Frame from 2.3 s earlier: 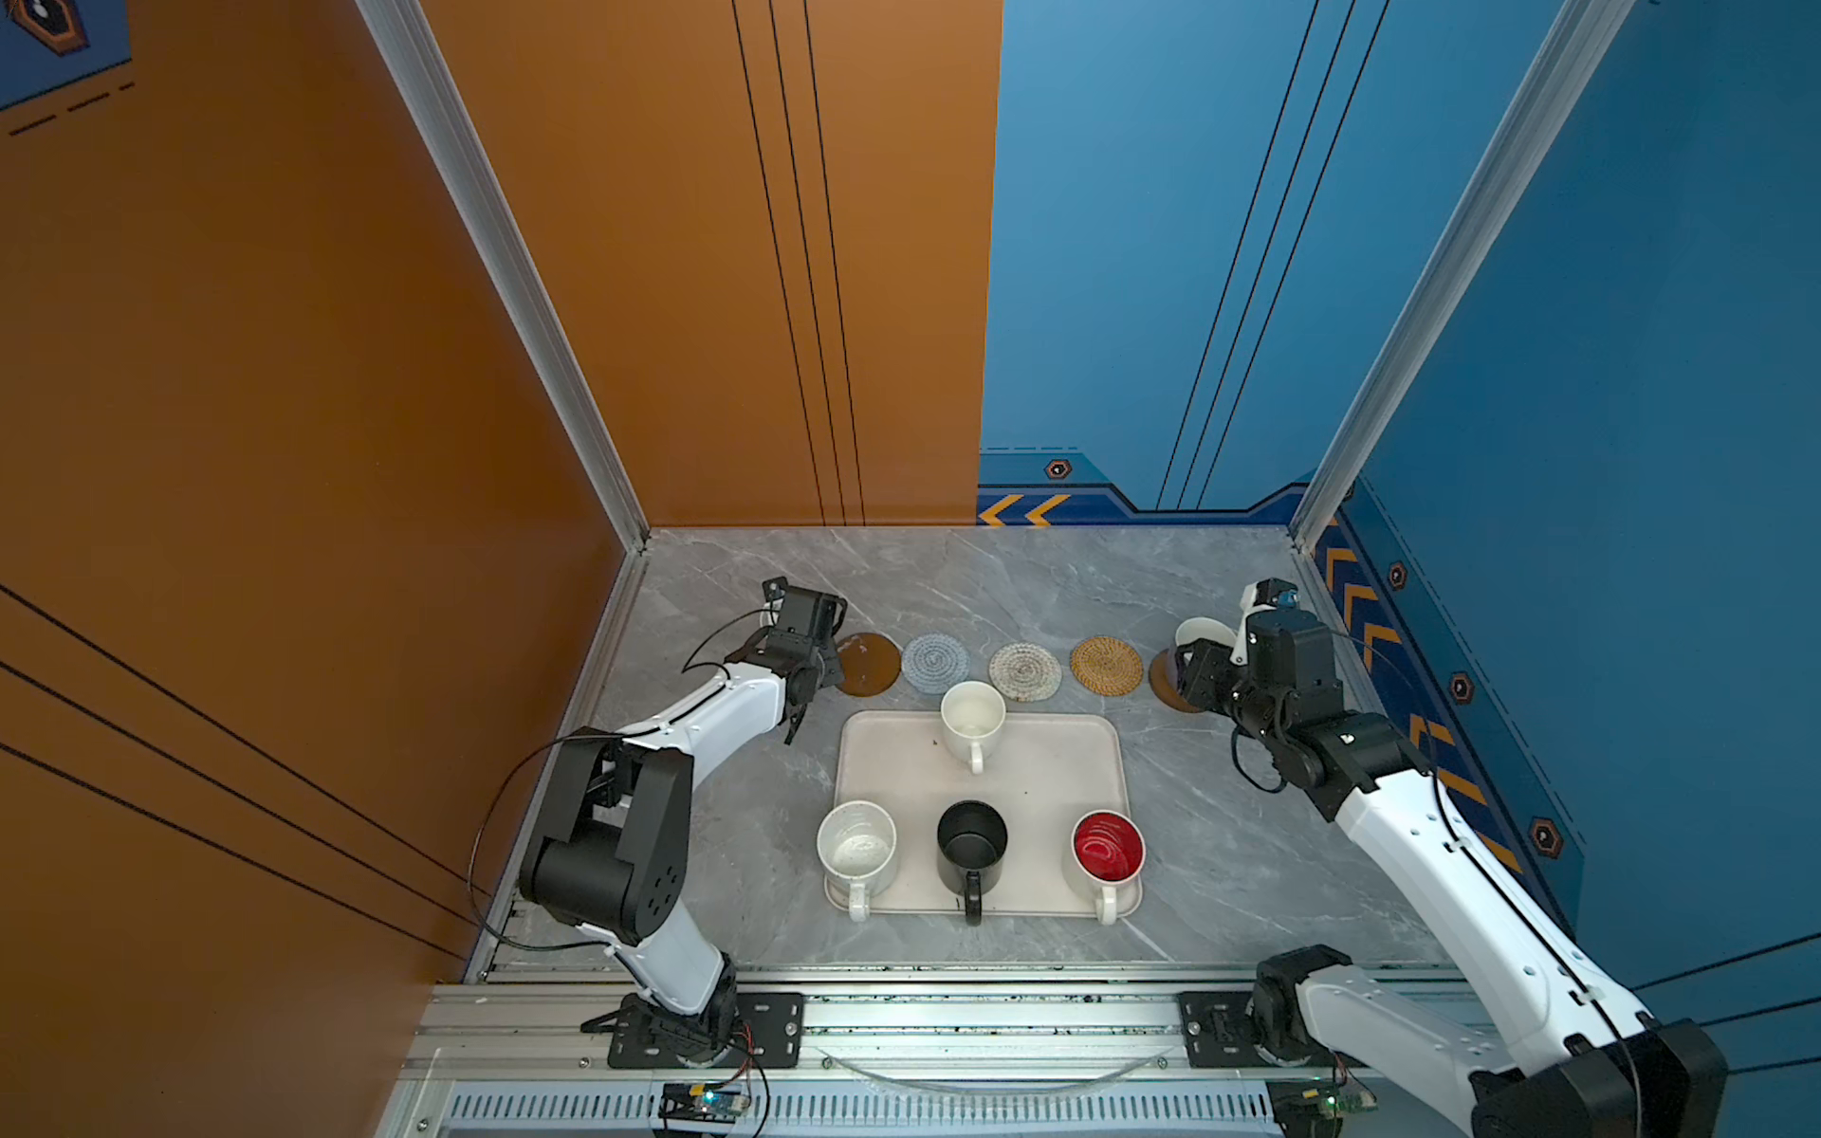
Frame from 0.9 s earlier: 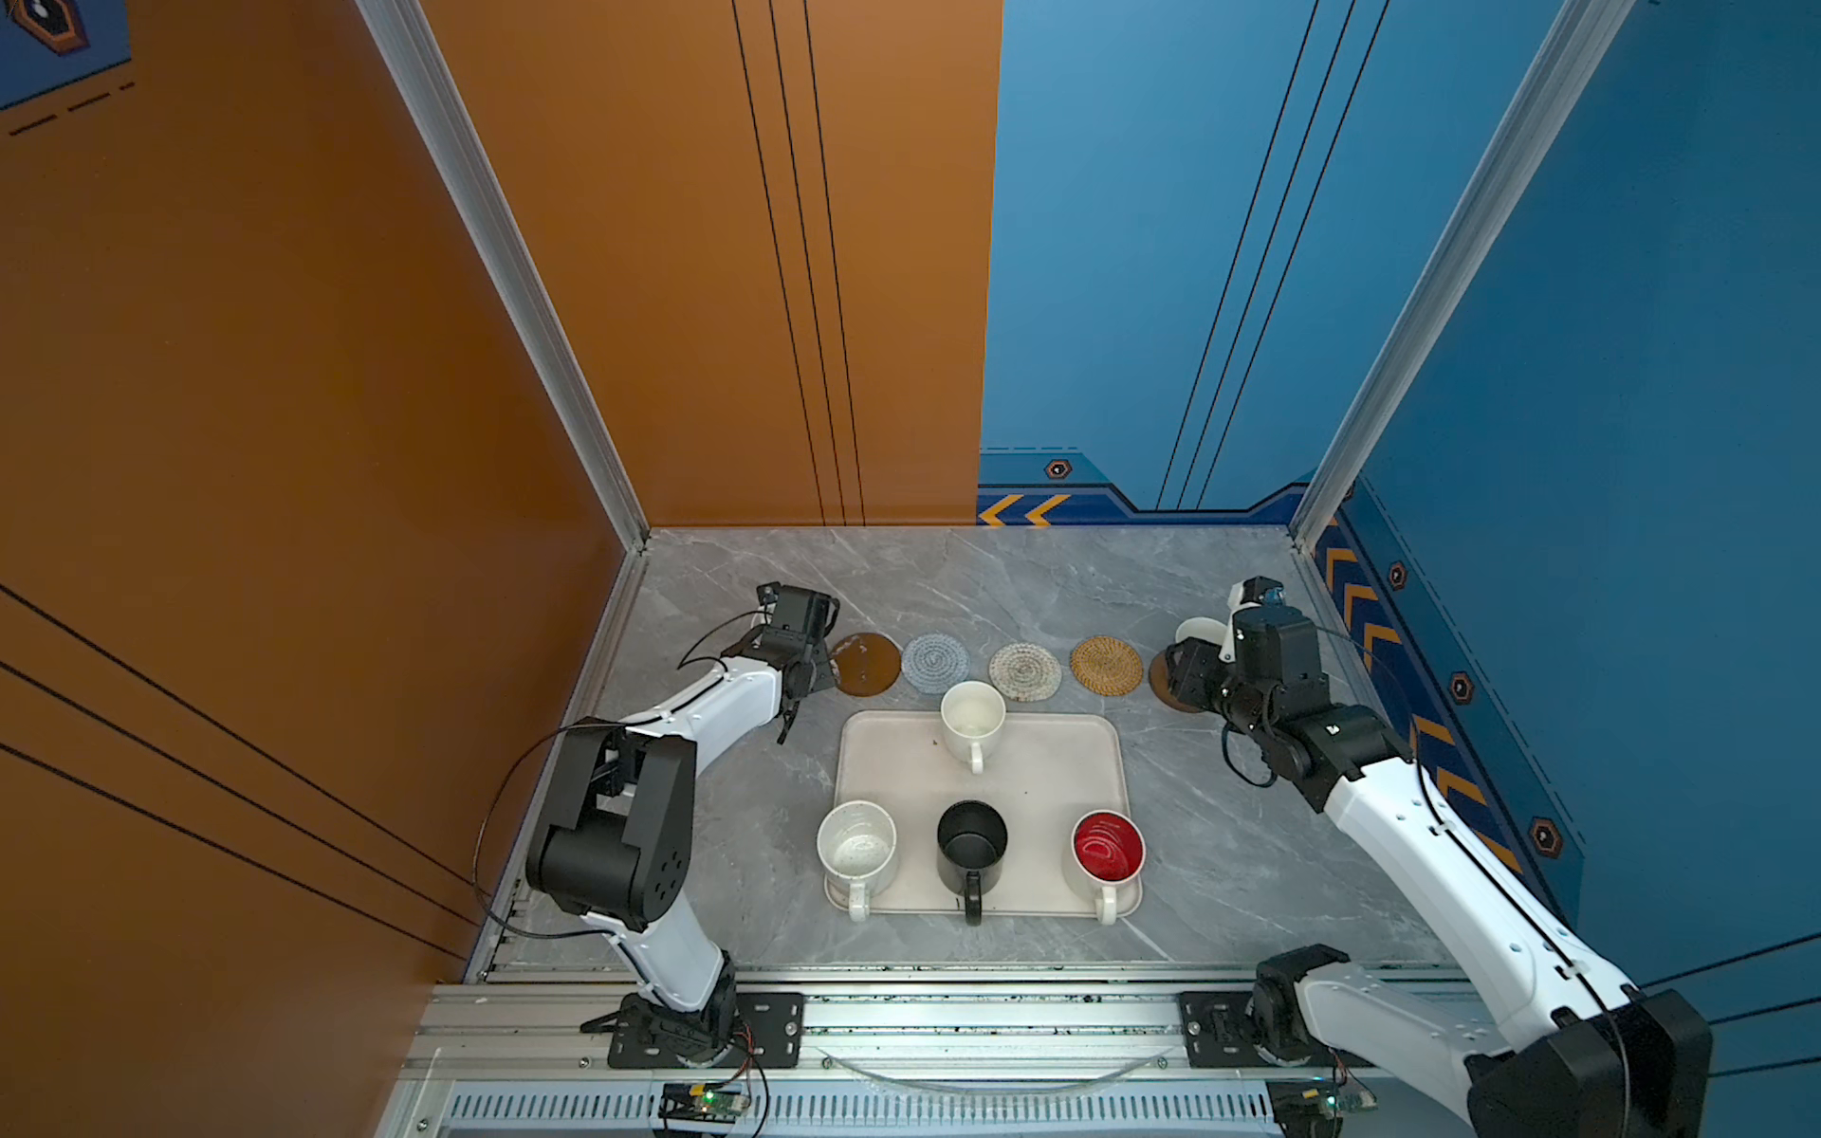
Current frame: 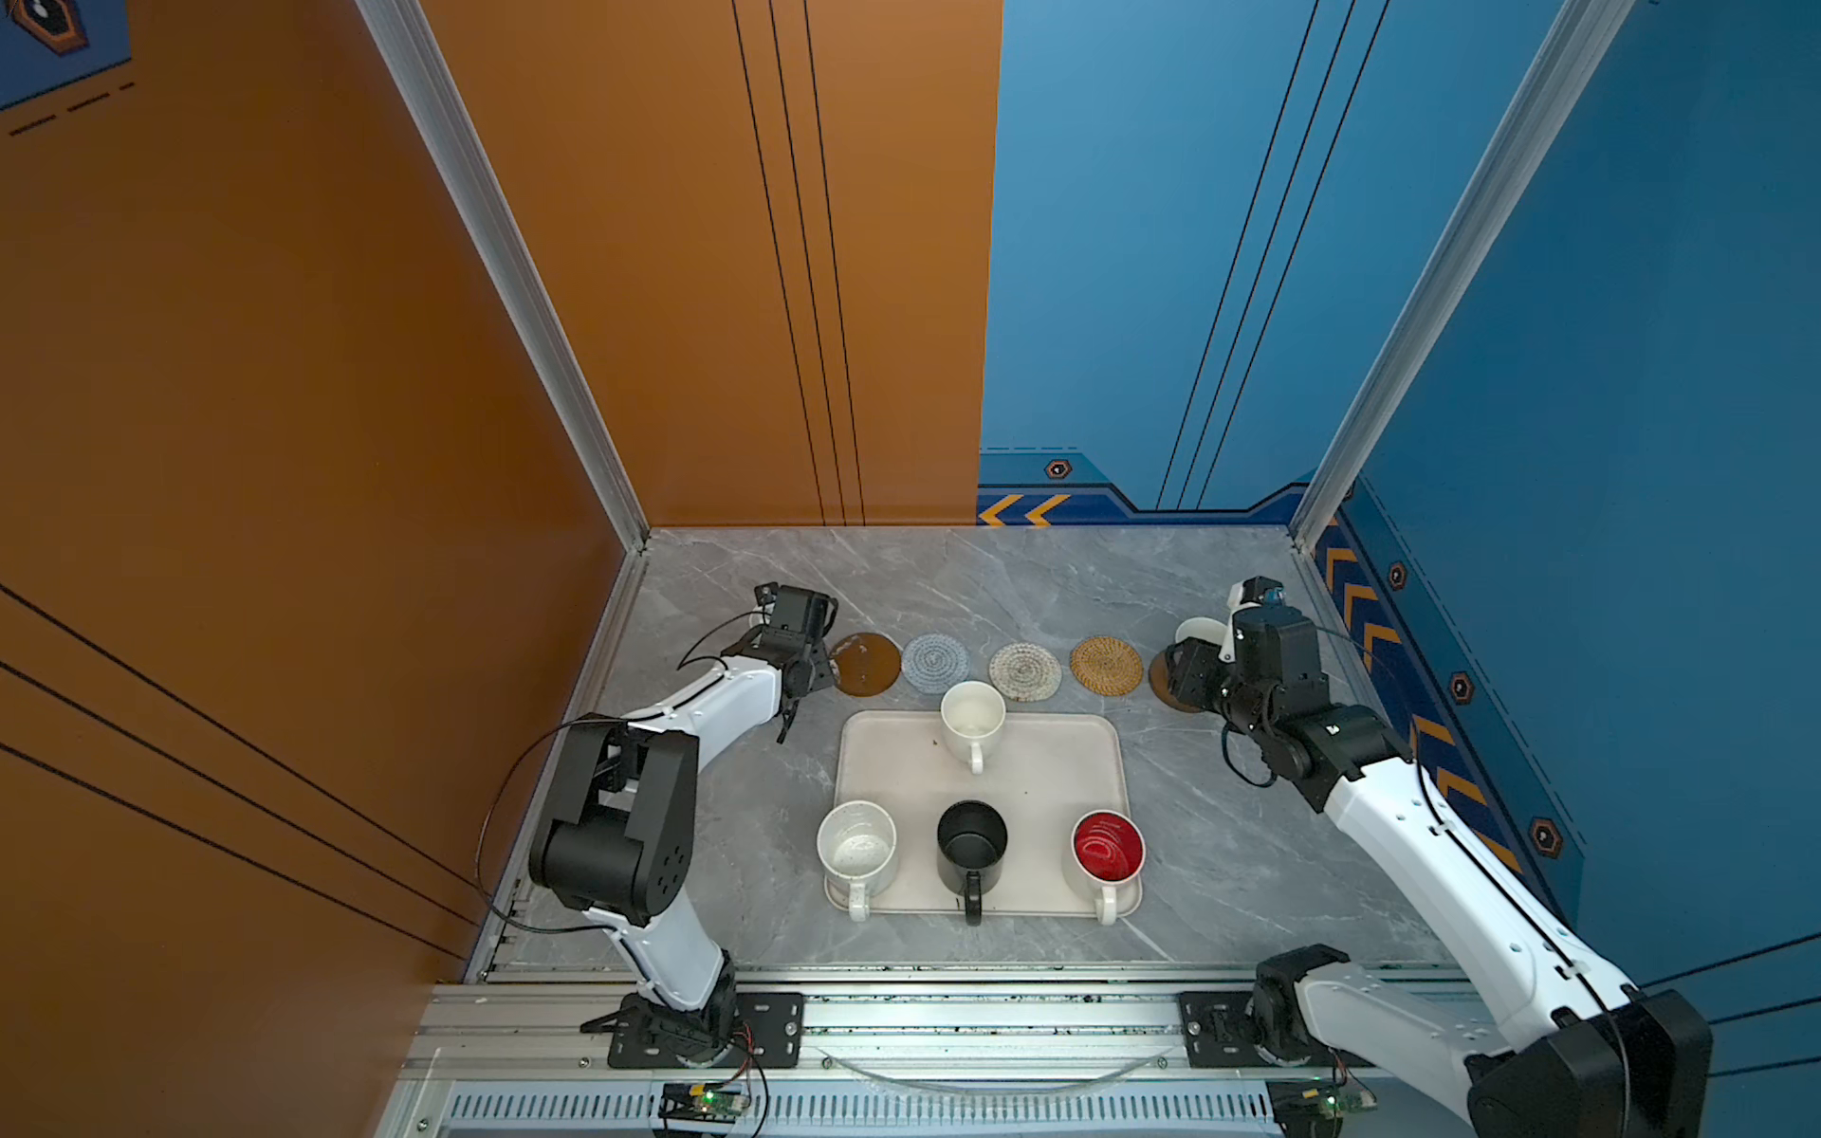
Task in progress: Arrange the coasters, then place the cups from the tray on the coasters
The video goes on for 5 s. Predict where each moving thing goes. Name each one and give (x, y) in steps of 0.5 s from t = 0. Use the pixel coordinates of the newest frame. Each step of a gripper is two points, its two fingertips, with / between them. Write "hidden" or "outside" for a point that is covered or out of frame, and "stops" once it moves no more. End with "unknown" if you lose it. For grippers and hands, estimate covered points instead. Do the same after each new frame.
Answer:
robot's left gripper: (777, 673)/(804, 665) (769, 663)/(801, 653) (837, 654)/(875, 647) (840, 662)/(879, 657) stops
robot's right gripper: (1171, 653)/(1209, 663) (1170, 652)/(1210, 663) (1107, 700)/(1148, 698) (1102, 832)/(1143, 820) (1103, 911)/(1143, 899) (1111, 925)/(1142, 921) (1108, 903)/(1135, 903) (1101, 902)/(1124, 903) stops

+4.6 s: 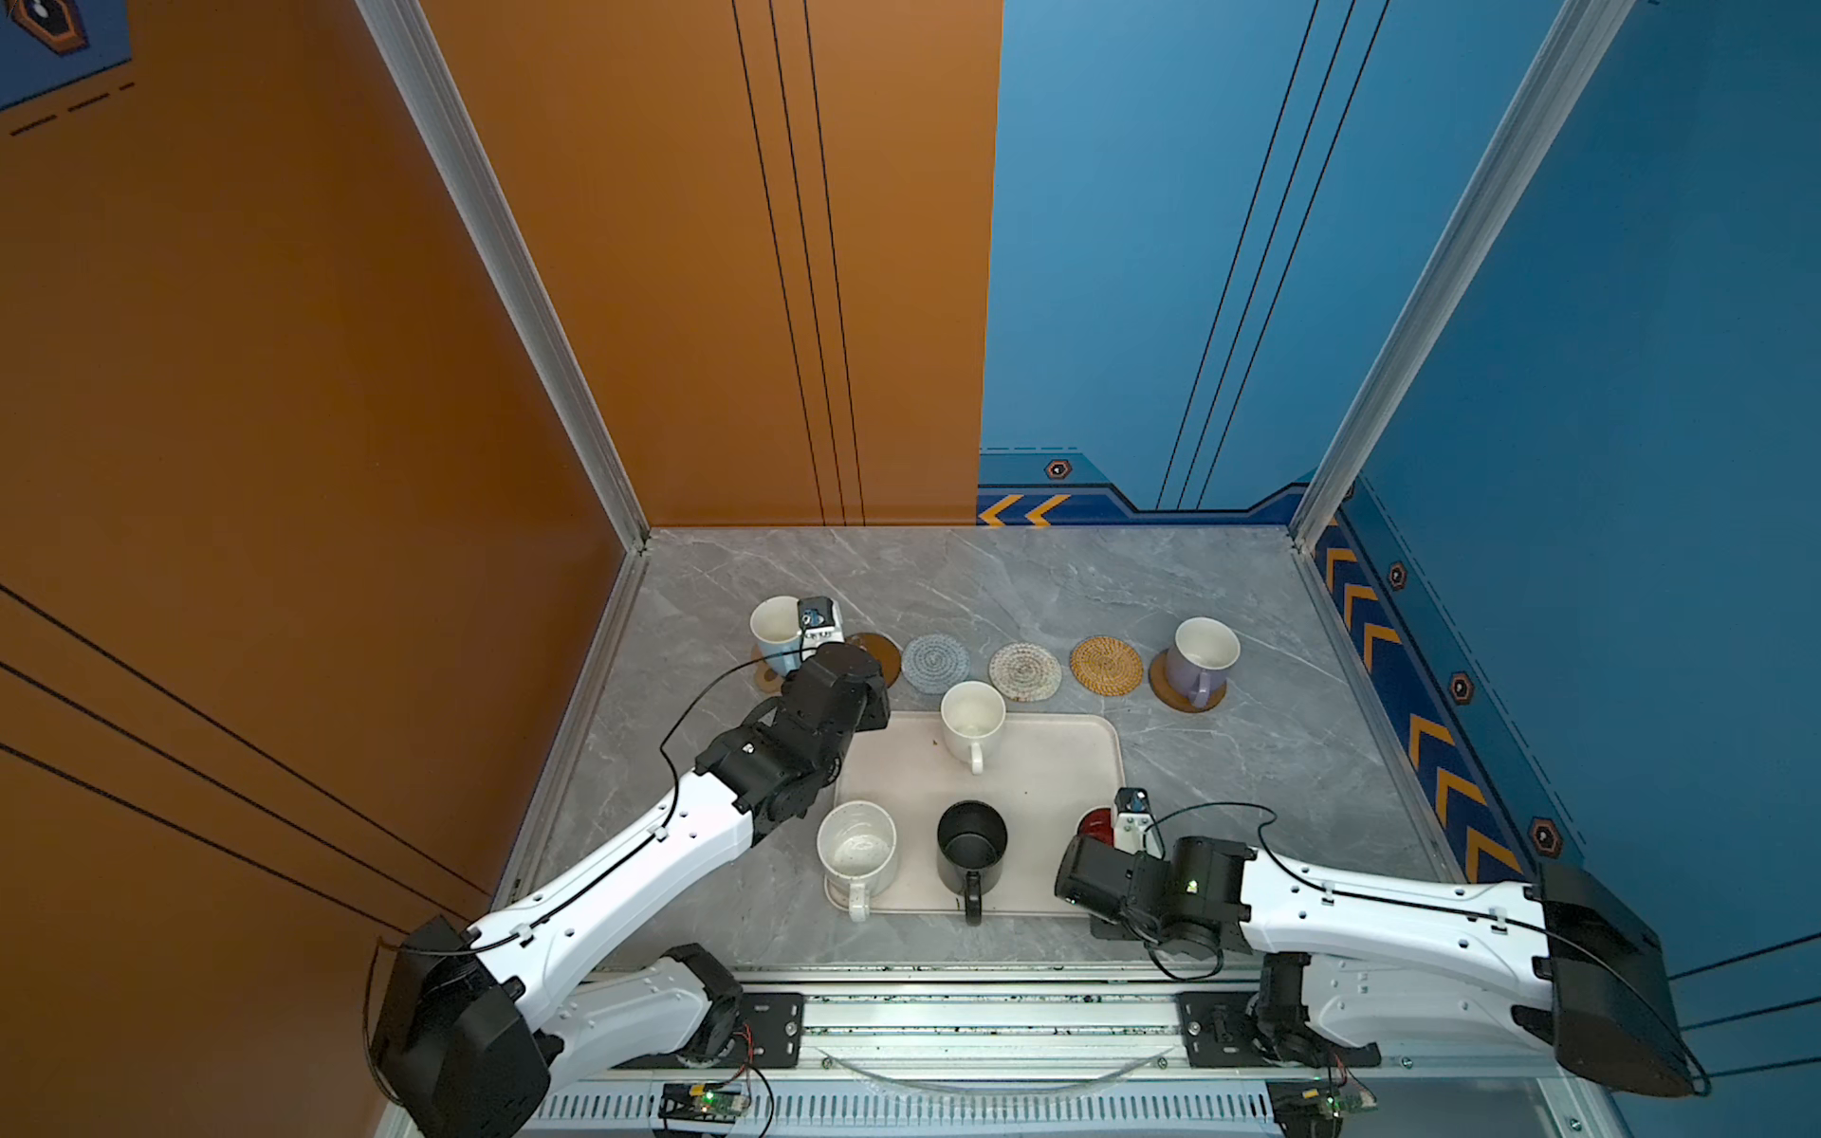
white mug with red interior: (1107, 851) (1110, 842) (1112, 830) (1106, 782) (1101, 702) (1099, 654) (1104, 643) stops
robot's right gripper: (1109, 900)/(1126, 901) (1112, 897)/(1121, 897) (1121, 889)/(1130, 889) (1121, 834)/(1130, 833) (1108, 756)/(1117, 756) (1106, 708)/(1114, 707) (1105, 684)/(1112, 684) stops

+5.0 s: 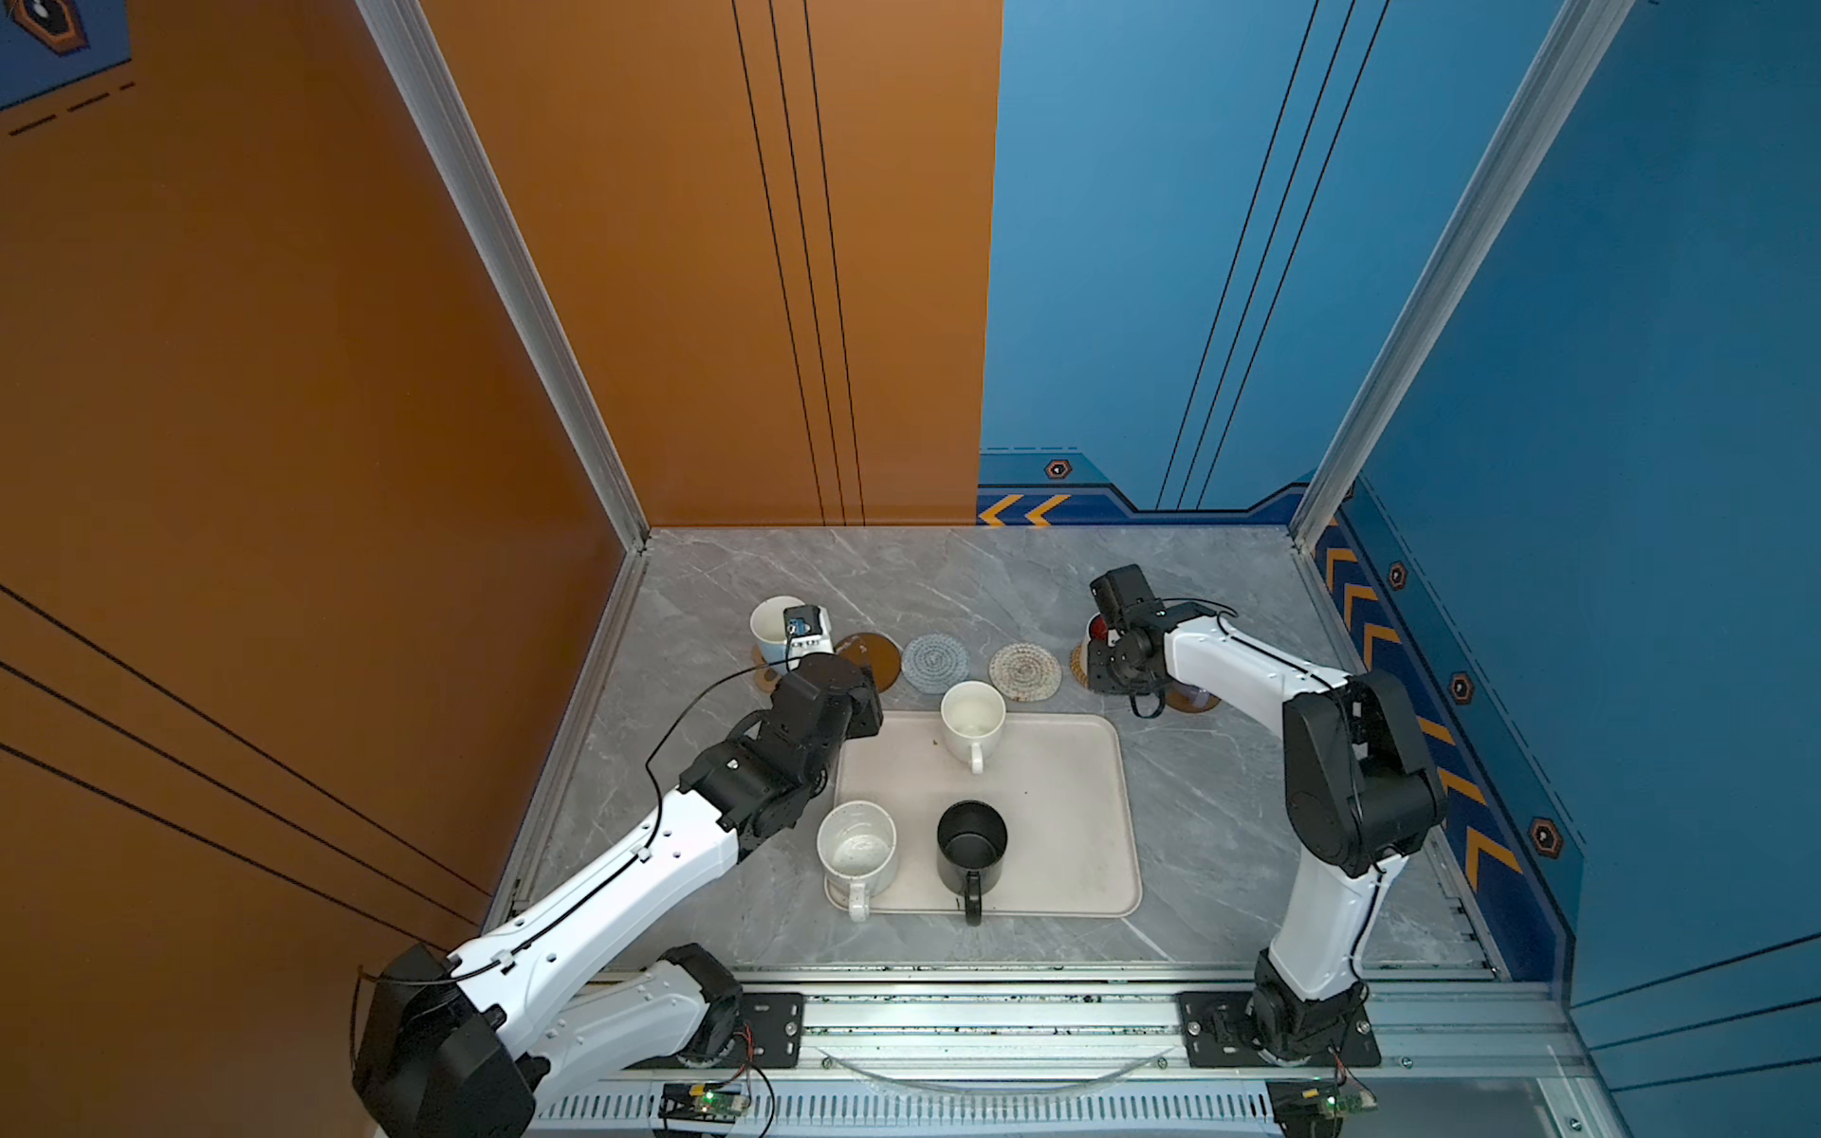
robot's left gripper: (823, 674)/(869, 668) (826, 674)/(872, 668) (863, 696)/(913, 702) (837, 801)/(887, 809) (827, 877)/(877, 879) (820, 897)/(866, 894) (833, 901)/(879, 895) (843, 900)/(882, 895) (850, 900)/(872, 897) (854, 899)/(868, 897) (857, 868)/(871, 867)
robot's right gripper: (1108, 679)/(1120, 679) (1101, 680)/(1139, 683) (1079, 638)/(1124, 642) stops

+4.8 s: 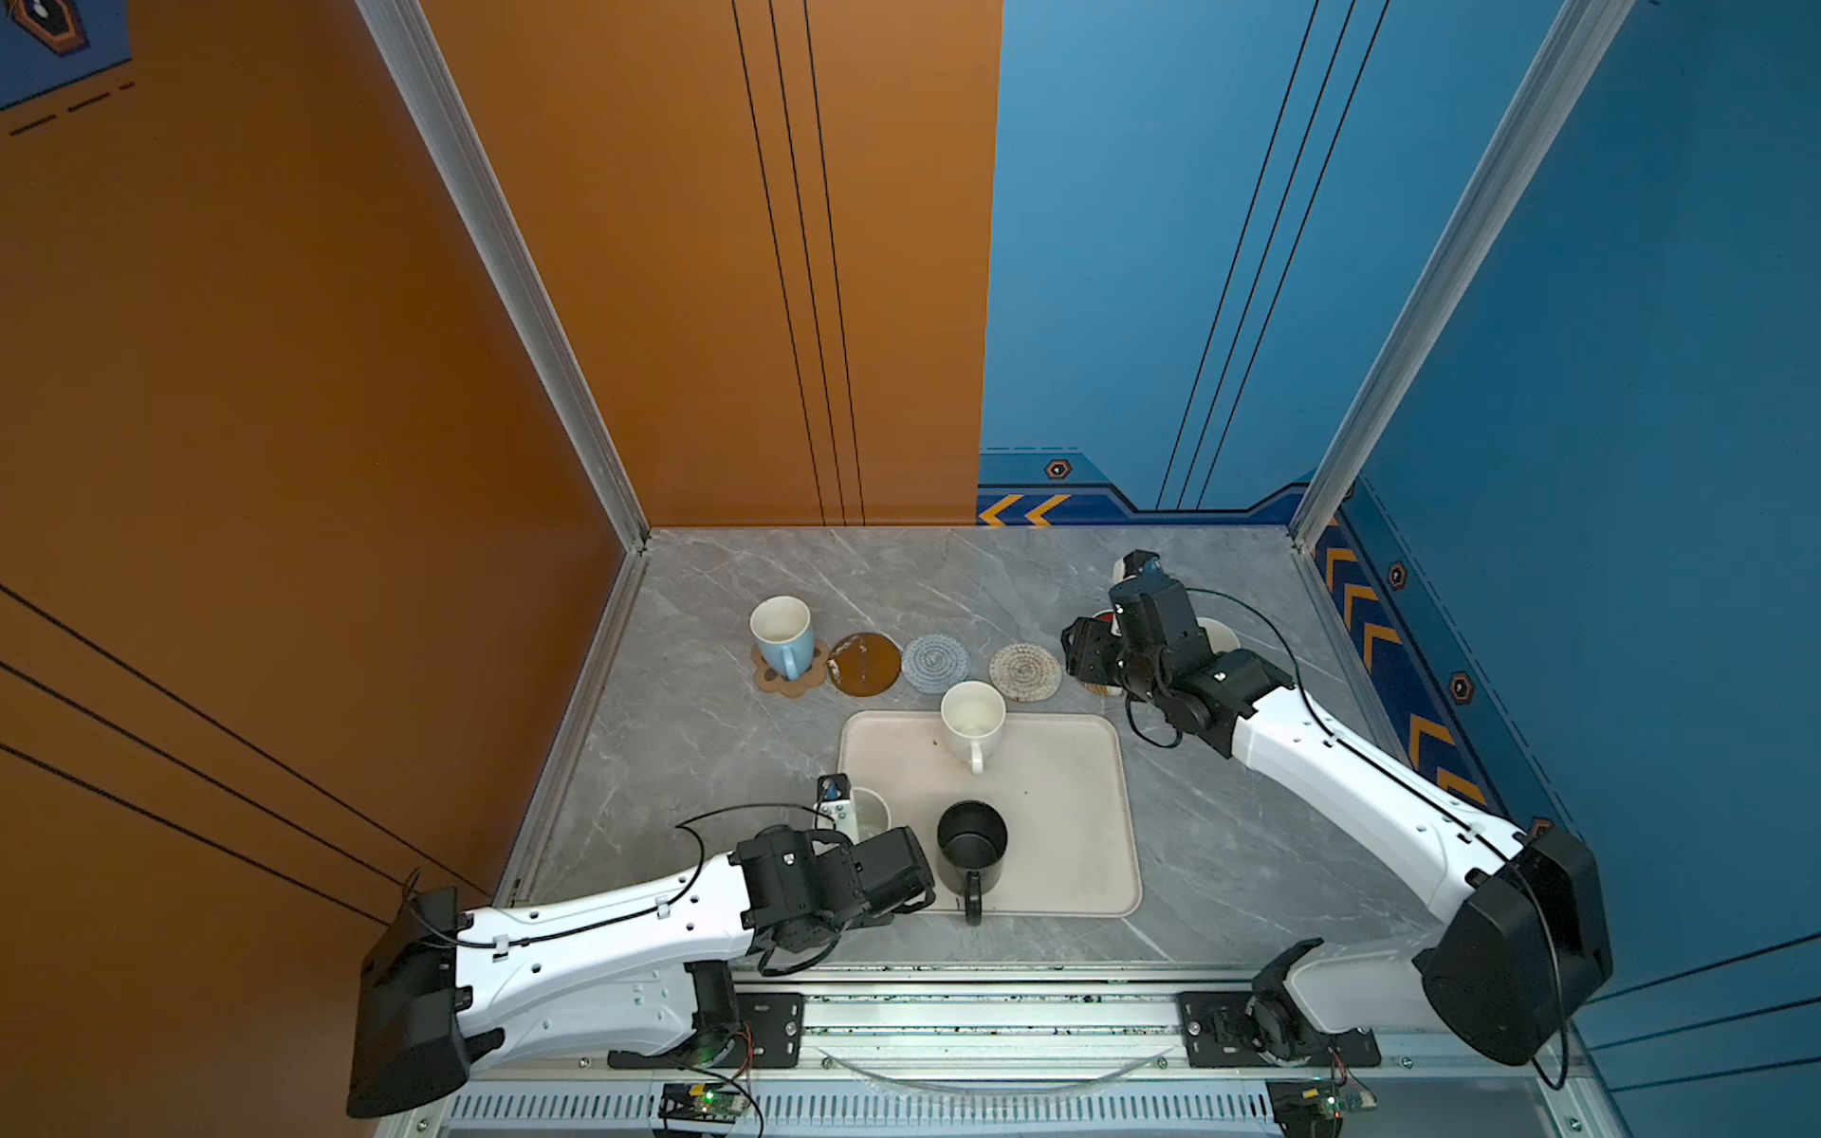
speckled white mug: (854, 836) (857, 786) (859, 734) (859, 691) hidden hidden hidden hidden hidden hidden hidden
robot's left gripper: (851, 884)/(865, 882) (851, 851)/(865, 850) (841, 775)/(855, 774) (843, 730)/(856, 728) (868, 689)/(880, 688) (859, 678)/(871, 677) (863, 671)/(875, 669) (861, 672)/(873, 670) (861, 675)/(872, 673) (861, 674)/(872, 673) (855, 663)/(879, 660)

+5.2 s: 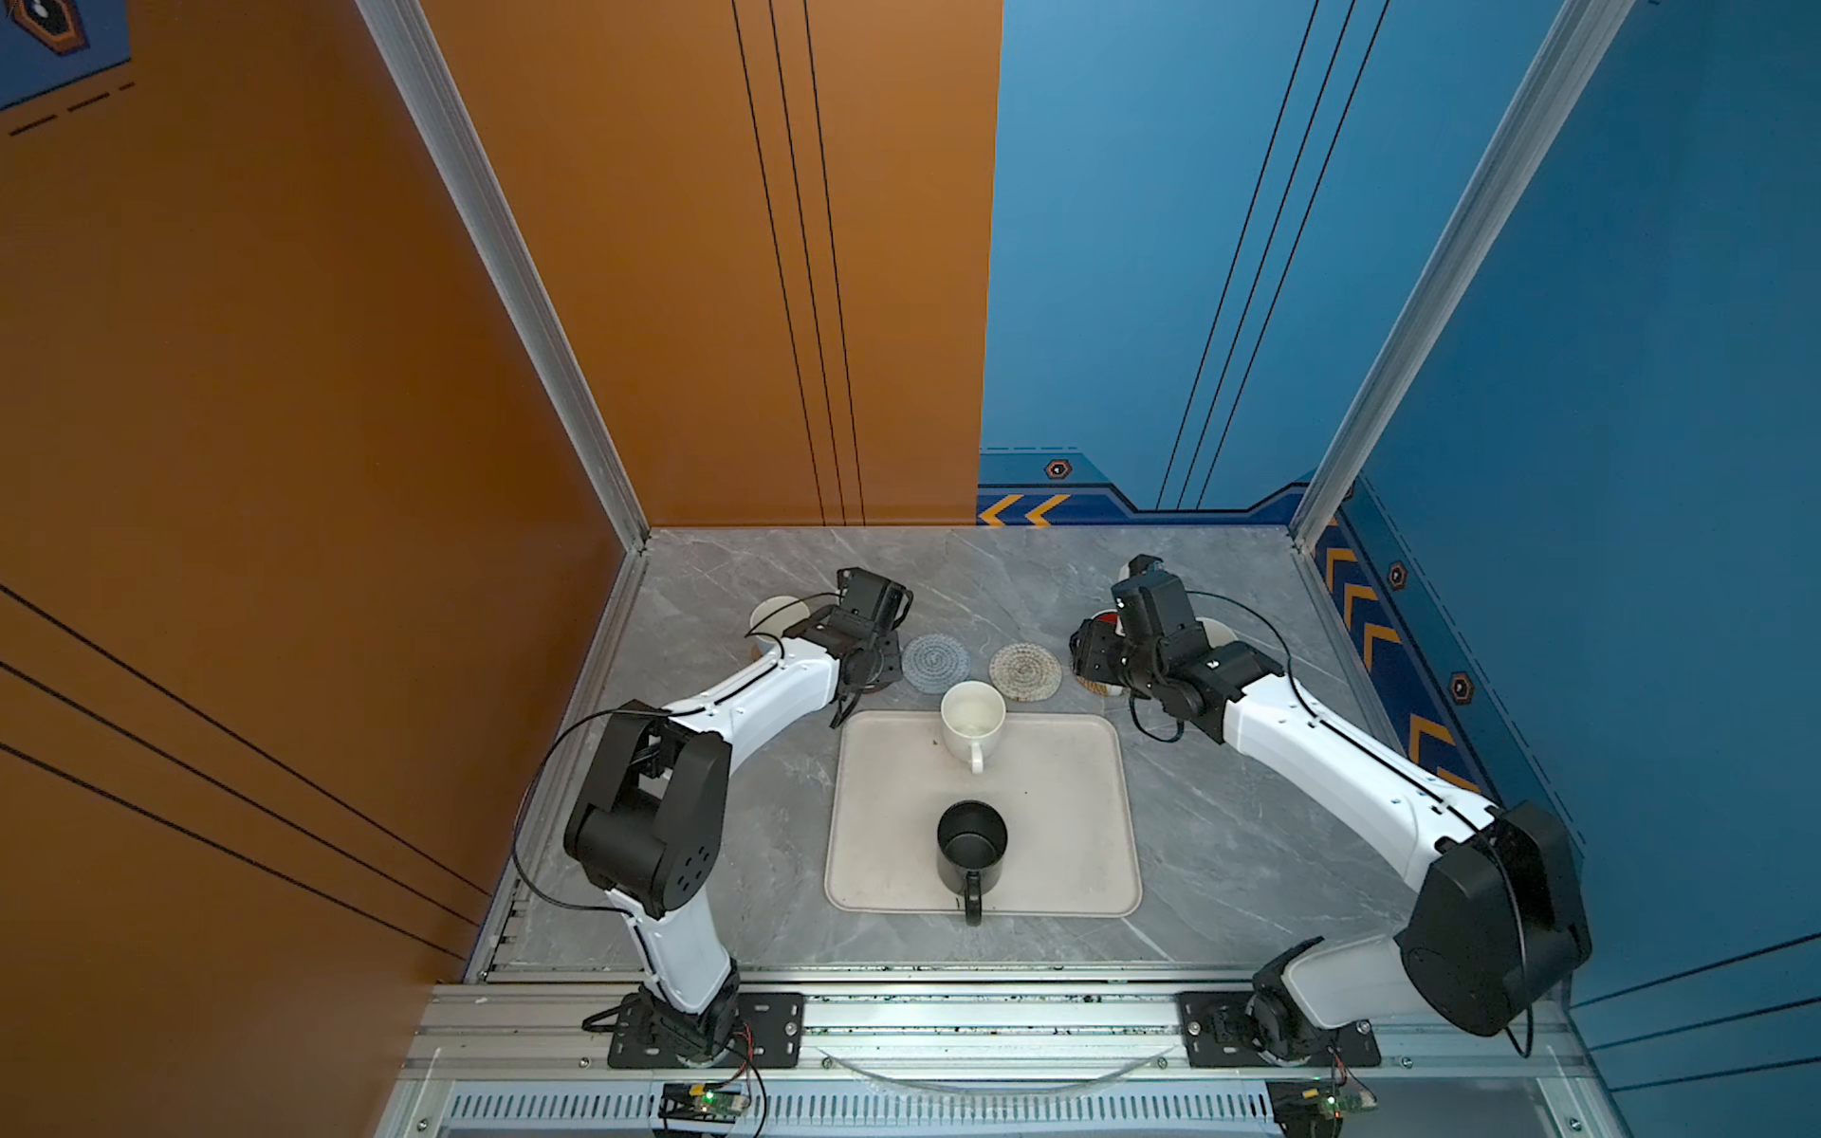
robot's right gripper: (1075, 641)/(1118, 649) (1065, 647)/(1107, 653) (1022, 667)/(1066, 665) (970, 729)/(1013, 717) (958, 763)/(997, 752) (967, 773)/(1003, 763) (971, 768)/(1005, 758) (972, 760)/(1006, 752) (969, 761)/(1001, 753) stops

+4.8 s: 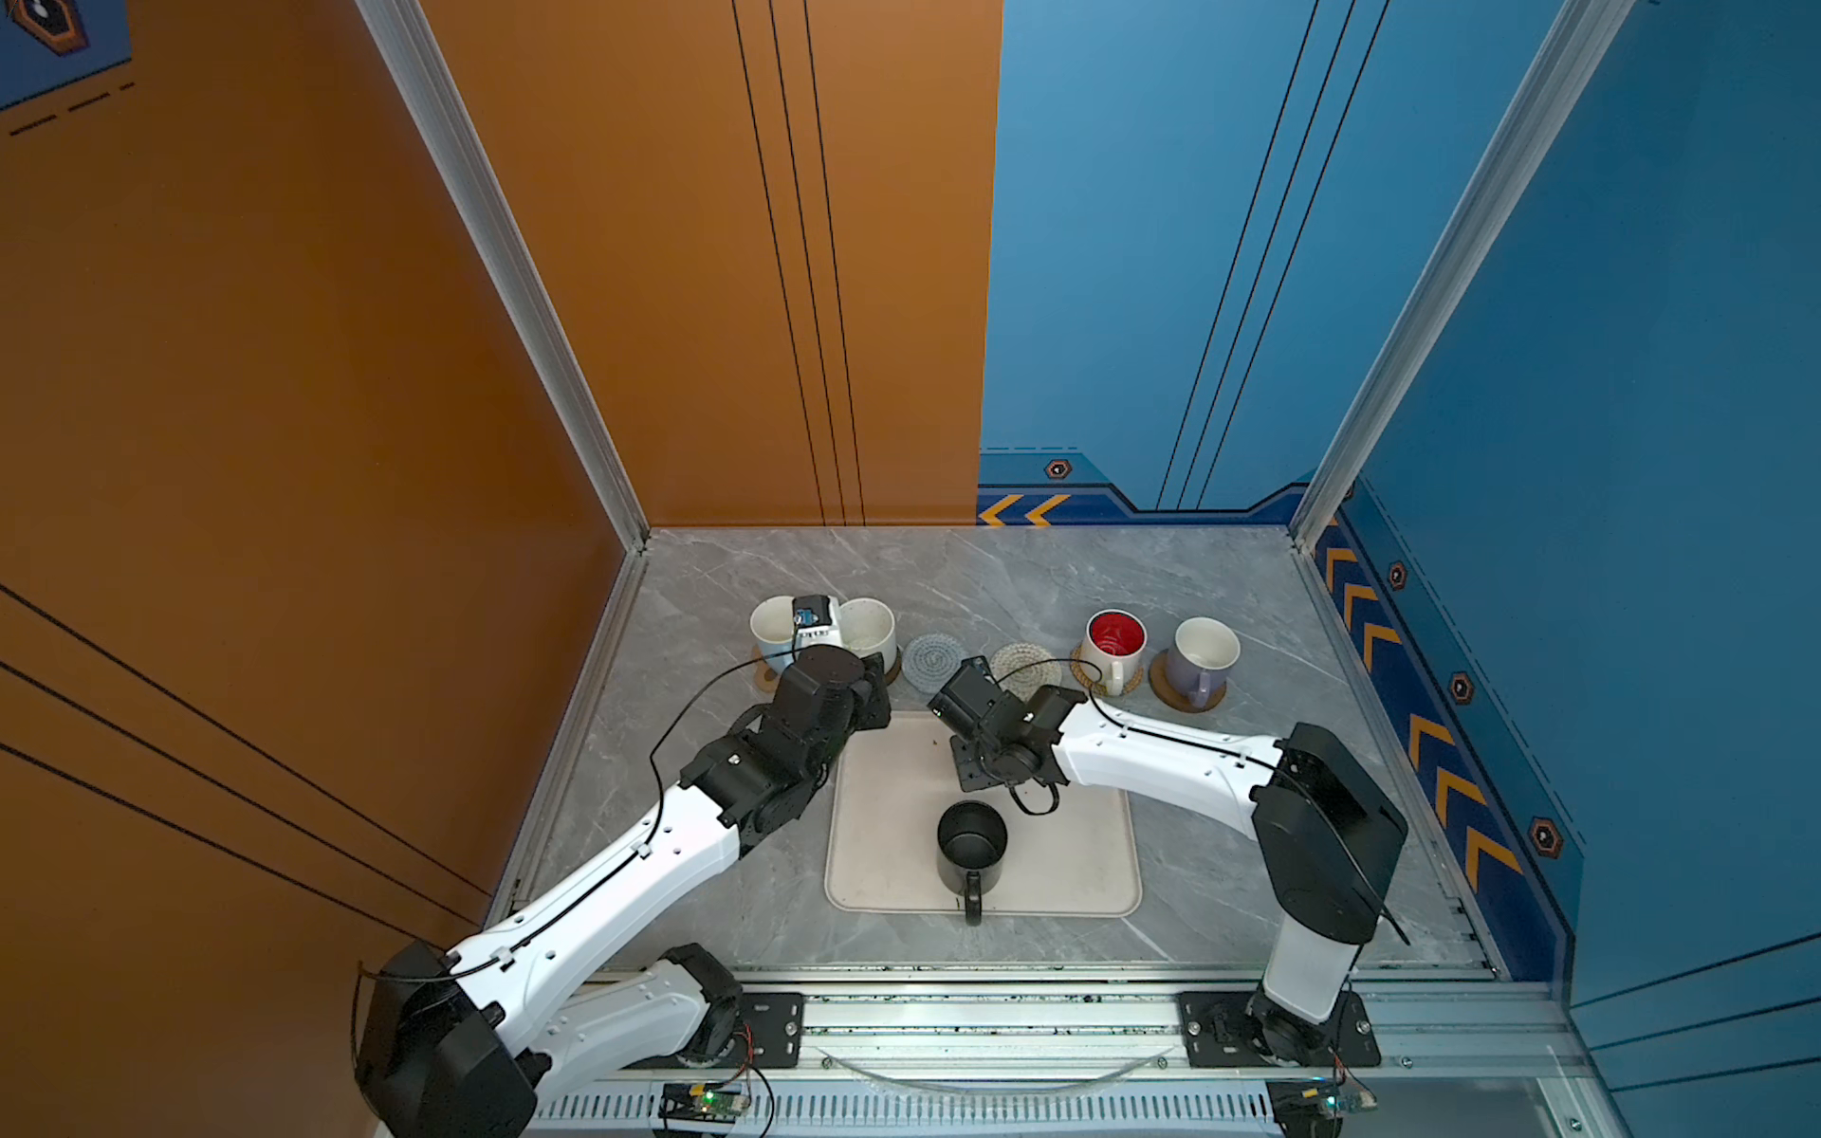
robot's right gripper: (972, 761)/(996, 755) (981, 758)/(987, 757) (983, 758)/(988, 757) (1003, 736)/(1009, 735) (1040, 700)/(1046, 699) (1046, 673)/(1051, 673) stops

